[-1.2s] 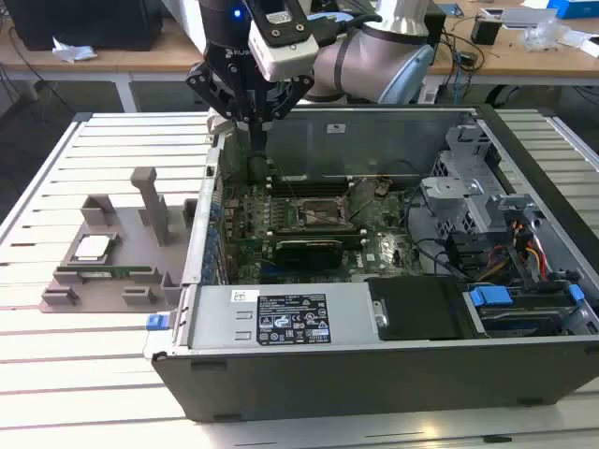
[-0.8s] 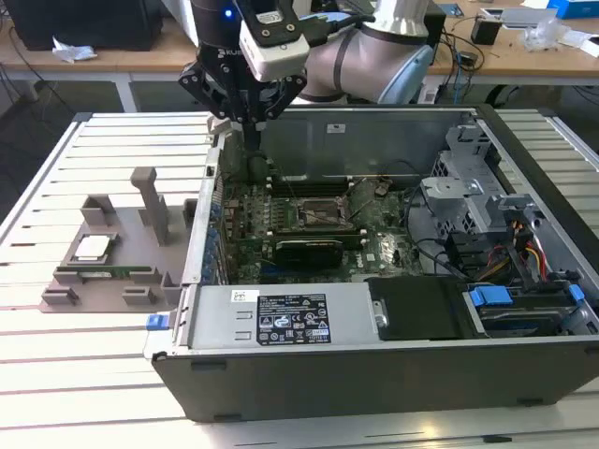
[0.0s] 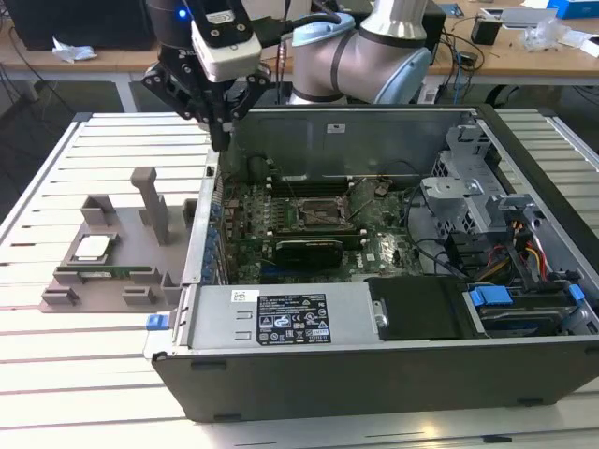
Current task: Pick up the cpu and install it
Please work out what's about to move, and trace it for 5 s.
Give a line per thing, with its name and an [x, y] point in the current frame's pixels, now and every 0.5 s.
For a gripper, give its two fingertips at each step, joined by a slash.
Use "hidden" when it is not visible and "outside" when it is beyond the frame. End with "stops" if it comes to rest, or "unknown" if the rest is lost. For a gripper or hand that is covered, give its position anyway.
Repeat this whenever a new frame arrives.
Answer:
gripper: [225, 148]/[225, 148] [209, 148]/[208, 148] [198, 148]/[198, 148] [177, 148]/[176, 148] [163, 149]/[162, 148] [143, 149]/[143, 149] [130, 149]/[130, 149] [120, 149]/[120, 149] [108, 149]/[108, 149] [97, 149]/[97, 149] [82, 149]/[82, 149]

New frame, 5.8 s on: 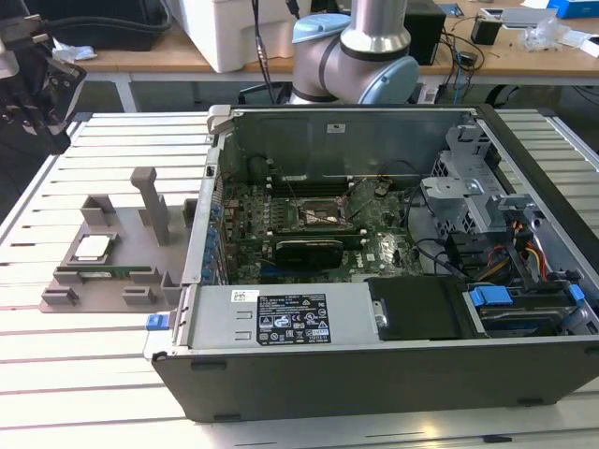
gripper: [60, 150]/[59, 150] [48, 150]/[47, 150] [33, 150]/[33, 150] [21, 150]/[21, 150] [8, 150]/[8, 150] outside outside outside stops

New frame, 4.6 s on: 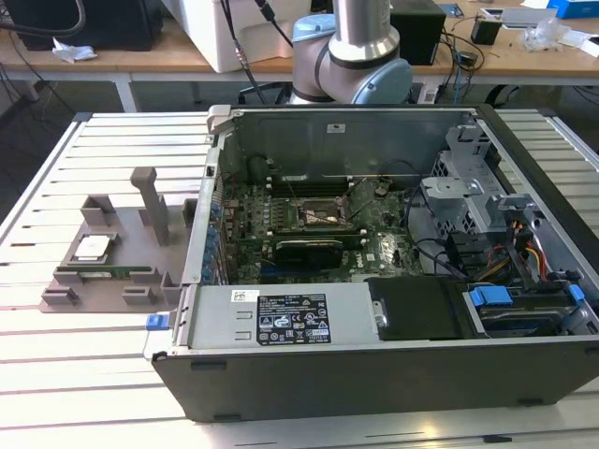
gripper: outside outside outside outside outside outside [3, 151]/outside [15, 154]/outside [19, 158]/outside [21, 160]/outside [23, 163]/outside

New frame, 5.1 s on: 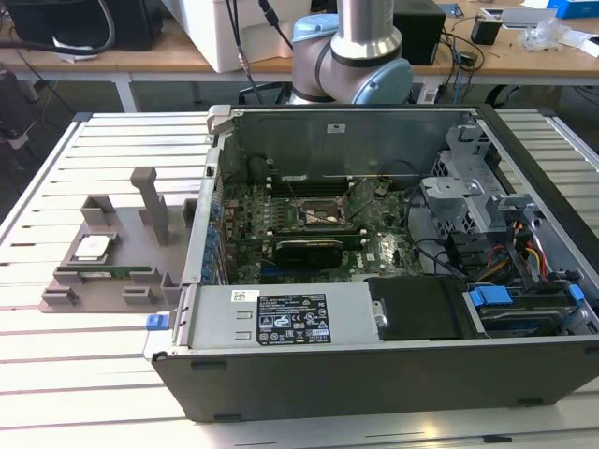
gripper: [23, 163]/outside [25, 166]/outside [27, 169]/outside [29, 173]/outside [31, 176]/outside [32, 178]/outside [34, 181]/outside [35, 182]/outside [36, 184]/outside [38, 187]/outside [39, 189]/outside

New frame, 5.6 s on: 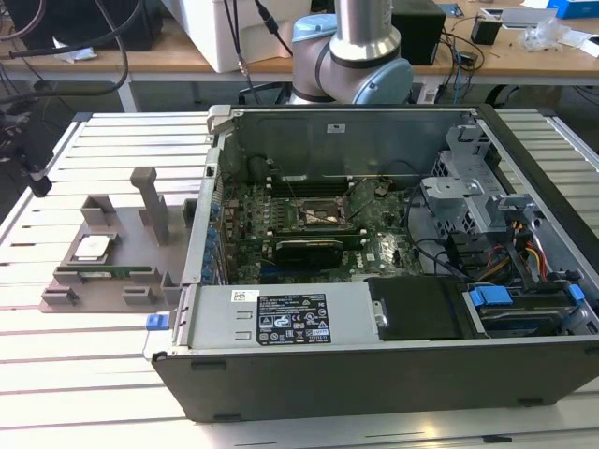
gripper: [41, 192]/outside [43, 195]/outside [45, 198]/outside [45, 199]/outside [46, 200]/outside [46, 201]/outside [47, 201]/outside [48, 204]/outside [49, 205]/[0, 204] stops

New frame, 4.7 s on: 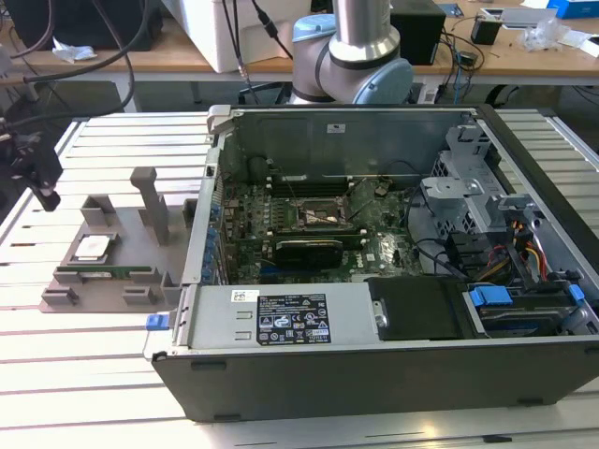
gripper: [50, 206]/[1, 206] [51, 209]/[3, 208] [53, 211]/[5, 210] [57, 211]/[9, 212] [65, 211]/[17, 212] [73, 211]/[25, 212] [76, 212]/[29, 213] [78, 213]/[30, 215] [80, 215]/[32, 216] [81, 217]/[34, 218] [83, 219]/[36, 220]

